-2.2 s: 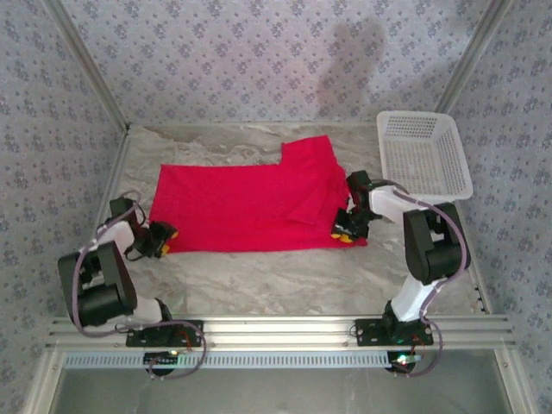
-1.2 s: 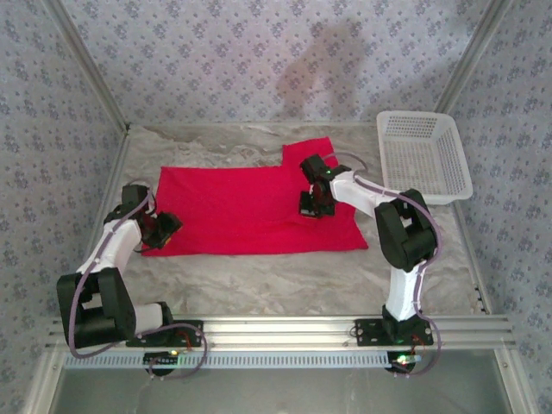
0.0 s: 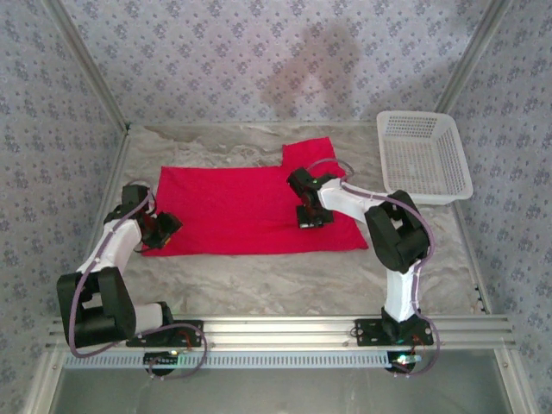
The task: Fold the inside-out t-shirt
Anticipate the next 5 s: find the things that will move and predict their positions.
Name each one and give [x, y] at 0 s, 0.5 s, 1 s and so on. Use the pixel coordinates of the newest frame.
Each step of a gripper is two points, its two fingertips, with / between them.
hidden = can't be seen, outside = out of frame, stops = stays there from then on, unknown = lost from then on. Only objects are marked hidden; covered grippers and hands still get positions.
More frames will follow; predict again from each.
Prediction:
red t-shirt: [259, 206] [259, 206] [259, 206] [259, 205] [259, 205] [258, 205] [258, 204] [257, 204] [263, 227] stops
robot's left gripper: [169, 238]/[178, 228] [169, 238]/[178, 228] [169, 238]/[178, 228] [173, 236]/[182, 227] [180, 229]/[188, 220] [177, 228]/[186, 219] [178, 230]/[186, 220] [177, 224]/[184, 215] [172, 247]/[179, 236] [157, 188]/[166, 178] [169, 184]/[171, 181]
robot's right gripper: [313, 225]/[314, 225] [314, 222]/[315, 222] [313, 207]/[314, 207] [288, 175]/[298, 174] [316, 202]/[327, 203] [300, 186]/[313, 189] [297, 179]/[311, 182] [311, 202]/[326, 206] [322, 231]/[339, 234] [323, 158]/[339, 163] [327, 148]/[344, 153]

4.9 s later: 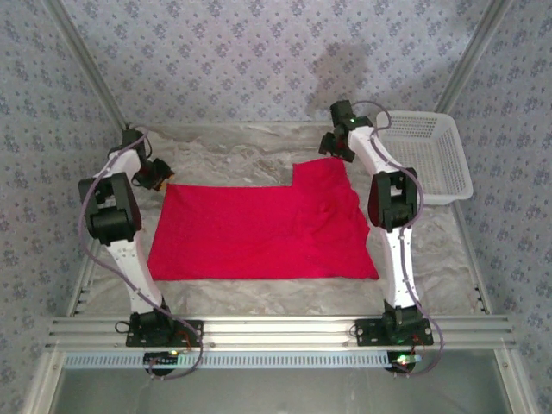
red t-shirt: [265, 229] [265, 229] [265, 229] [265, 227] [265, 227] [265, 228] [265, 227] [264, 228] [264, 232] [263, 240] [263, 243]
robot's left gripper: [166, 184]/[171, 178] [170, 182]/[170, 182] [172, 183]/[172, 183] [168, 170]/[168, 170] [169, 177]/[175, 170] [164, 182]/[171, 177] [171, 185]/[171, 185] [169, 186]/[169, 186] [163, 207]/[163, 207] [155, 223]/[155, 223] [152, 238]/[152, 238]
robot's right gripper: [327, 151]/[343, 156] [331, 155]/[347, 160] [336, 156]/[336, 157] [335, 145]/[336, 146] [336, 146]/[336, 146] [334, 148]/[334, 148] [335, 149]/[336, 149] [336, 151]/[337, 151] [353, 186]/[353, 186] [366, 214]/[366, 215] [369, 240]/[370, 240]

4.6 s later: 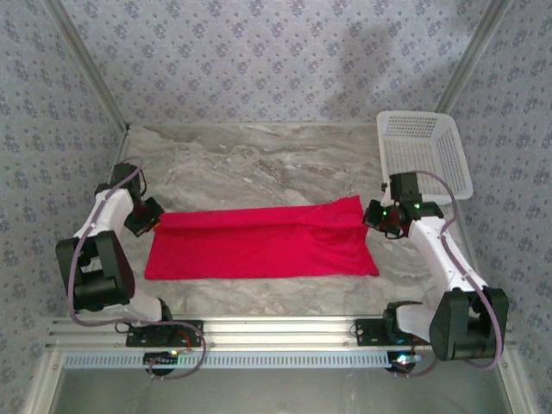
red t-shirt: [263, 241] [263, 243] [262, 245] [262, 245] [262, 245] [262, 245] [262, 245] [261, 239] [260, 231] [259, 223] [259, 223]
robot's left gripper: [154, 225]/[154, 225] [150, 244]/[155, 240] [154, 218]/[164, 209] [160, 220]/[170, 211] [161, 221]/[171, 212] [160, 220]/[170, 211] [167, 224]/[176, 215] [171, 215]/[180, 206] [183, 222]/[190, 213] [177, 210]/[185, 202] [169, 206]/[178, 198]
robot's right gripper: [367, 219]/[367, 219] [366, 243]/[373, 248] [339, 217]/[355, 222] [315, 220]/[325, 221] [316, 232]/[316, 232] [311, 236]/[328, 238] [312, 240]/[328, 242] [319, 252]/[340, 256] [314, 219]/[332, 226] [321, 196]/[343, 202] [339, 203]/[364, 209]

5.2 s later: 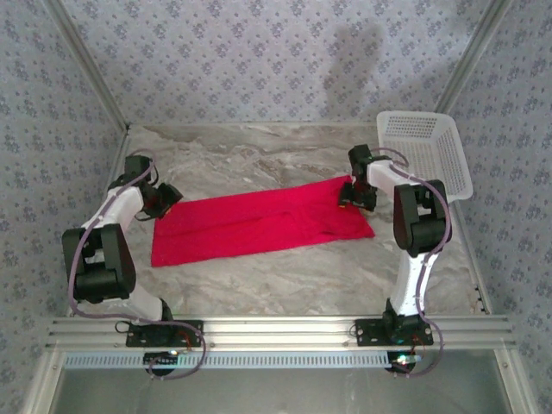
red t-shirt: [259, 223] [265, 223] [271, 223] [255, 225] [240, 227] [224, 229] [224, 228] [224, 228] [226, 229] [230, 231] [234, 234]
robot's left gripper: [169, 208]/[178, 199] [183, 221]/[191, 212] [176, 198]/[183, 189] [162, 201]/[168, 190] [156, 209]/[162, 198] [147, 215]/[151, 203] [181, 210]/[188, 199] [206, 235]/[216, 225] [210, 239]/[210, 239] [200, 238]/[210, 229] [207, 226]/[214, 221]
robot's right gripper: [343, 206]/[360, 209] [356, 210]/[356, 210] [357, 200]/[357, 200] [314, 187]/[315, 187] [249, 193]/[250, 193] [192, 220]/[206, 217] [254, 206]/[257, 206] [256, 212]/[260, 213] [277, 218]/[280, 219] [281, 208]/[285, 209] [265, 216]/[269, 217]

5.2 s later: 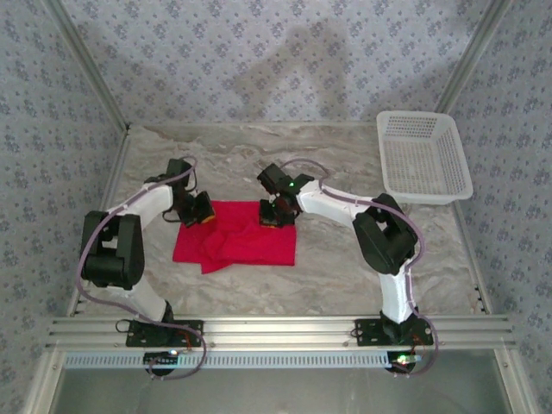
red t-shirt: [235, 235] [236, 233] [236, 232] [239, 230] [254, 225] [258, 230] [256, 240] [255, 244] [255, 244] [255, 244] [260, 223]
robot's left gripper: [211, 217]/[211, 217] [202, 201]/[205, 199] [193, 232]/[203, 223] [204, 239]/[204, 239] [204, 218]/[204, 218] [208, 200]/[213, 196] [221, 203]/[226, 199] [218, 194]/[226, 189] [224, 212]/[232, 208] [229, 206]/[229, 206] [232, 172]/[232, 172]
robot's right gripper: [264, 224]/[269, 224] [269, 238]/[273, 238] [257, 213]/[263, 213] [266, 215]/[272, 216] [300, 240]/[306, 241] [270, 200]/[283, 201] [274, 249]/[286, 249] [274, 200]/[286, 200] [271, 214]/[281, 214] [280, 205]/[280, 205] [284, 174]/[284, 174]

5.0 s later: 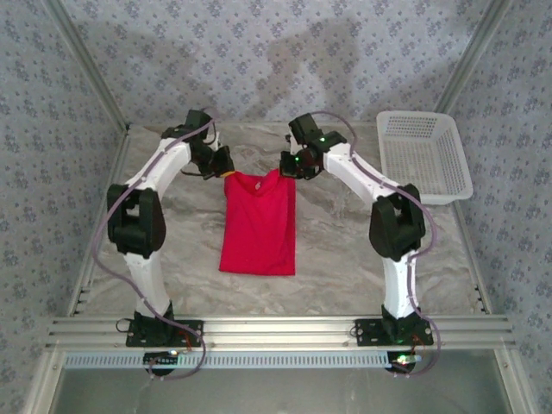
red t-shirt: [260, 223] [265, 216] [265, 217] [265, 218] [266, 218] [266, 218] [264, 217] [265, 216] [265, 208] [266, 134] [272, 121]
robot's left gripper: [232, 172]/[232, 172] [238, 165]/[241, 164] [218, 182]/[234, 174] [236, 219]/[247, 213] [195, 197]/[220, 184] [205, 193]/[222, 185] [225, 184]/[238, 176] [244, 177]/[247, 175] [247, 165]/[247, 164] [241, 73]/[241, 72] [255, 183]/[255, 183]
robot's right gripper: [284, 174]/[284, 174] [298, 172]/[307, 175] [294, 201]/[301, 203] [295, 229]/[296, 229] [293, 187]/[310, 190] [290, 183]/[296, 184] [287, 183]/[289, 183] [287, 182]/[289, 182] [288, 171]/[290, 171] [295, 92]/[296, 93] [293, 184]/[294, 184]

